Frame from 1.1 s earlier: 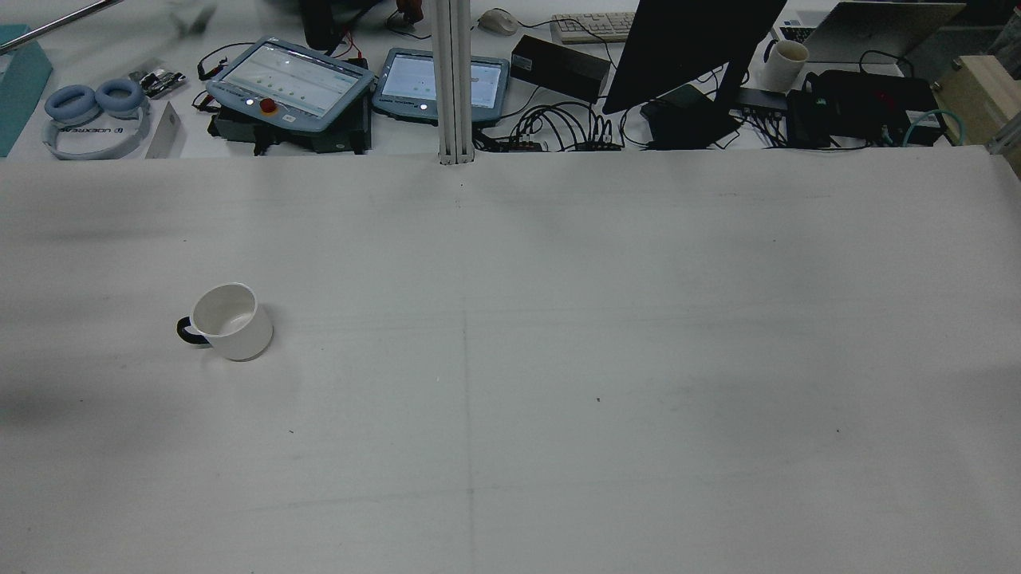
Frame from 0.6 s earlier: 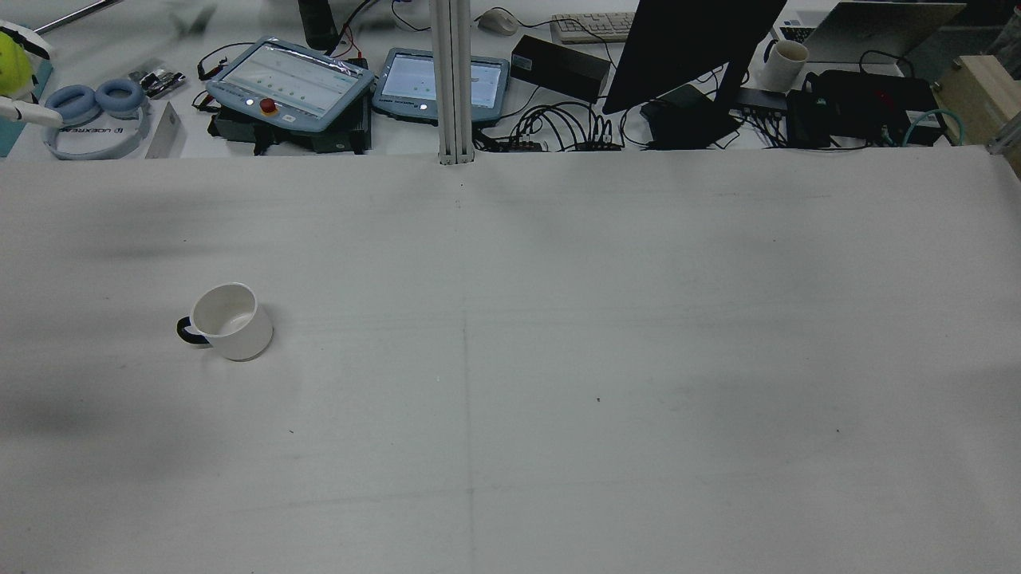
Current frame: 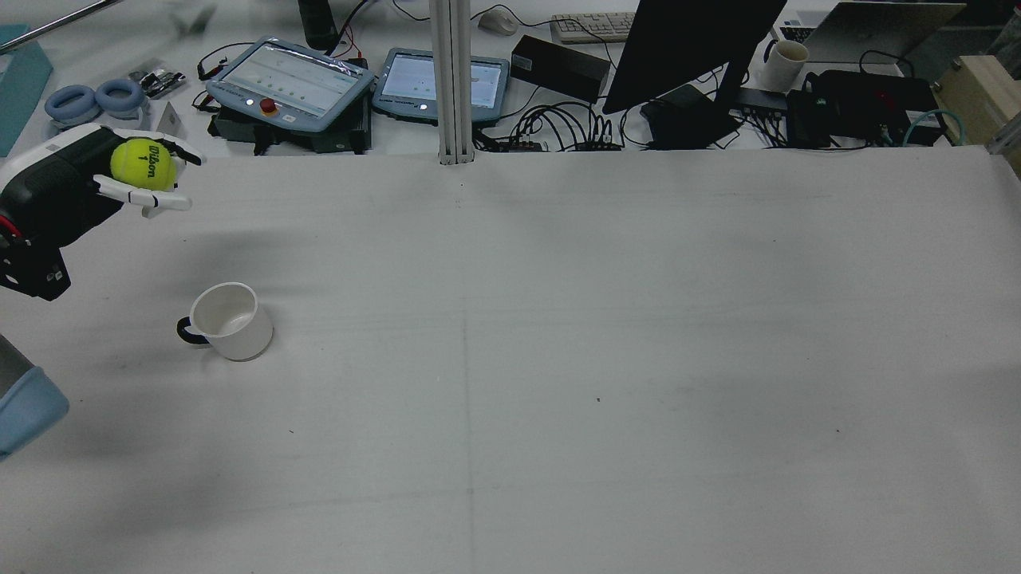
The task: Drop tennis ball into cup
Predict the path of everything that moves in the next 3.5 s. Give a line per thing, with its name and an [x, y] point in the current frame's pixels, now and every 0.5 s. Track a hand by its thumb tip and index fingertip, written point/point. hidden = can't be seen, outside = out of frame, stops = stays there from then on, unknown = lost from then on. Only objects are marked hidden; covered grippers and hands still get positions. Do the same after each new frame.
yellow tennis ball: [144, 166] [176, 184] [189, 206] [204, 233] [224, 273] [231, 294] [231, 304] [231, 314]
five-fingered robot hand: [190, 203]/[201, 163] [217, 217]/[235, 181] [227, 235]/[250, 199] [228, 247]/[258, 203] [212, 248]/[250, 182] outside outside outside

